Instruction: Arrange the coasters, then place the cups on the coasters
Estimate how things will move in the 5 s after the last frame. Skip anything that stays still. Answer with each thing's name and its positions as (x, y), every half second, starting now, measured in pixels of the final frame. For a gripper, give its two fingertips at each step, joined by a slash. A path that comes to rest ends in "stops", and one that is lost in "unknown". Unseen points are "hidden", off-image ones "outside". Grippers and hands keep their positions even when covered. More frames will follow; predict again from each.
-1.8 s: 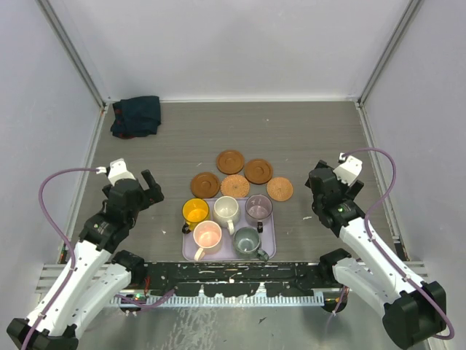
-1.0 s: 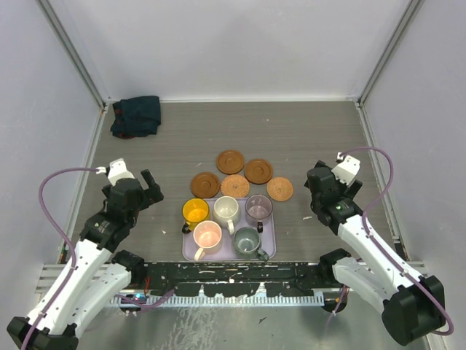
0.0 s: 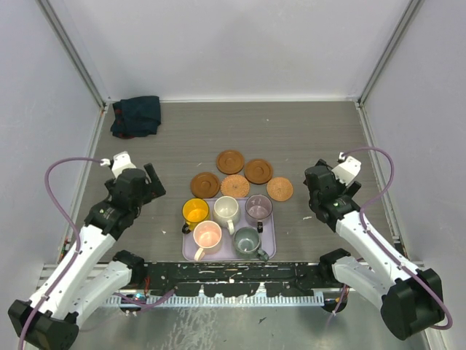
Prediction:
robot's left gripper: (133, 193)/(159, 182) (142, 189)/(167, 178) (149, 185)/(174, 176) (149, 181)/(173, 170) (139, 188)/(163, 176) (138, 174)/(164, 165) (149, 166)/(175, 159) (174, 167)/(181, 166) (189, 173)/(189, 173) (199, 178)/(200, 178) (201, 179)/(201, 179)
robot's right gripper: (318, 177)/(341, 192) (320, 172)/(342, 189) (323, 172)/(345, 190) (321, 171)/(344, 186) (318, 171)/(342, 184) (310, 157)/(333, 168) (306, 149)/(324, 156) (307, 151)/(307, 151) (289, 160)/(289, 160) (273, 164)/(273, 164) (263, 168)/(263, 168)

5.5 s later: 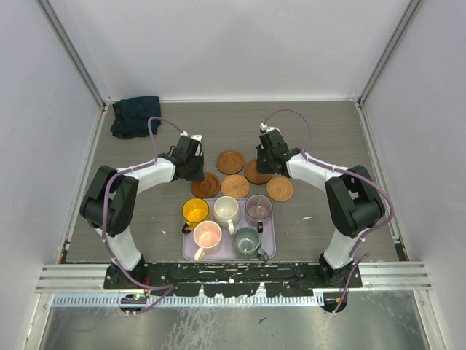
dark brown wooden coaster: (205, 185) (205, 185) (206, 184) (208, 179) (212, 169) (211, 157) (206, 148) (202, 146) stops
dark brown wooden coaster: (230, 162) (230, 162) (230, 162) (232, 160) (234, 152) (233, 142) stops
dark brown wooden coaster: (258, 171) (258, 171) (258, 171) (258, 171) (255, 169) (257, 155) (267, 145) stops
robot's left gripper: (203, 178)/(203, 178) (218, 182)/(219, 182) (209, 180)/(210, 180) (207, 180)/(208, 180) (215, 166)/(216, 166) (214, 153)/(215, 153) (203, 146)/(205, 146) (196, 144)/(199, 144) (198, 141)/(202, 140) (195, 137)/(201, 135) (194, 151)/(200, 150)
robot's right gripper: (258, 170)/(258, 170) (260, 173)/(260, 173) (254, 165)/(254, 165) (254, 172)/(254, 172) (250, 165)/(250, 165) (256, 150)/(256, 150) (270, 143)/(270, 143) (273, 142)/(273, 142) (274, 138)/(274, 138) (255, 117)/(255, 117) (235, 132)/(235, 132)

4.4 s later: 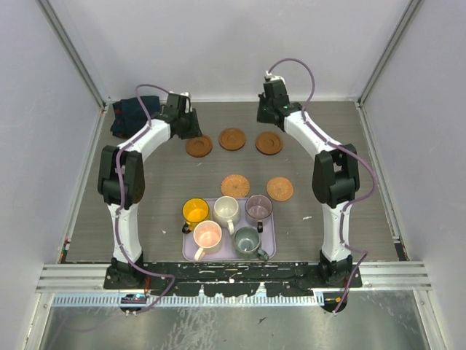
robot's left gripper: (195, 136)/(201, 135) (194, 151)/(200, 149) (193, 149)/(199, 148) (192, 154)/(198, 152) (192, 154)/(198, 153) (192, 155)/(198, 153) (193, 148)/(199, 146) (219, 160)/(225, 160) (233, 179)/(237, 180) (238, 190)/(243, 190) (235, 185)/(239, 186)
robot's right gripper: (259, 118)/(259, 118) (235, 131)/(235, 131) (234, 140)/(234, 140) (231, 147)/(231, 147) (233, 145)/(233, 145) (235, 145)/(235, 145) (234, 138)/(234, 138) (258, 139)/(258, 139) (276, 172)/(276, 172) (276, 179)/(276, 179) (277, 185)/(277, 185)

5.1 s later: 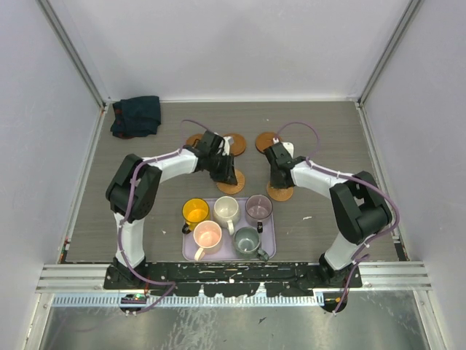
light woven coaster: (231, 182) (213, 177) (194, 175) (176, 165) (160, 150) (163, 145) stops
light woven coaster: (280, 189) (287, 181) (298, 170) (303, 160) (305, 152) (302, 145) (300, 143) stops
robot's left gripper: (231, 183)/(236, 183) (212, 178)/(217, 178) (195, 178)/(199, 177) (173, 169)/(178, 166) (158, 149)/(163, 145) (166, 146)/(171, 142) (170, 145)/(174, 142) stops
robot's right gripper: (278, 186)/(278, 186) (288, 181)/(288, 181) (300, 168)/(300, 168) (306, 155)/(306, 155) (306, 149)/(306, 149) (300, 144)/(300, 144) (299, 141)/(299, 141) (299, 141)/(299, 141) (297, 145)/(297, 145) (298, 143)/(298, 143) (298, 140)/(298, 140)

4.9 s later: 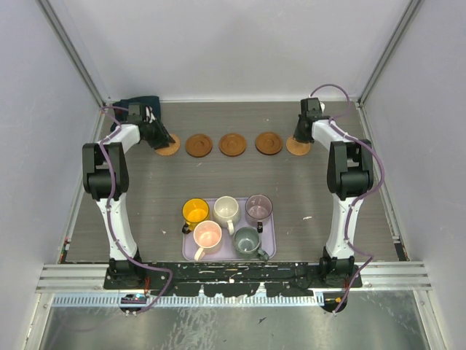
robot's left gripper: (170, 145)/(175, 141) (167, 141)/(173, 137) (161, 136)/(167, 132) (151, 133)/(160, 129) (160, 149)/(173, 146) (171, 177)/(186, 177) (173, 184)/(188, 185) stops
robot's right gripper: (298, 141)/(298, 141) (300, 133)/(300, 133) (309, 116)/(311, 116) (310, 103)/(328, 110) (293, 135)/(308, 138) (271, 188)/(288, 189) (258, 218)/(277, 216) (253, 224)/(271, 223) (255, 225)/(270, 224) (259, 227)/(270, 226) (260, 226)/(270, 226)

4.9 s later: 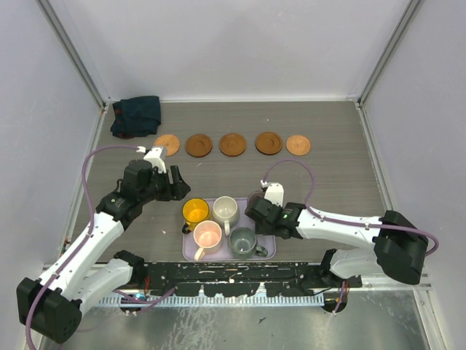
purple mug with black handle: (261, 206) (263, 203) (262, 202) (266, 188) (304, 146) (307, 135) (305, 131) (303, 133) stops
robot's right gripper: (260, 226)/(270, 226) (261, 224)/(265, 224) (262, 223)/(266, 223) (268, 206)/(273, 206) (300, 164)/(305, 165) (304, 153)/(308, 154) (301, 149)/(304, 149) (299, 153)/(303, 153) stops

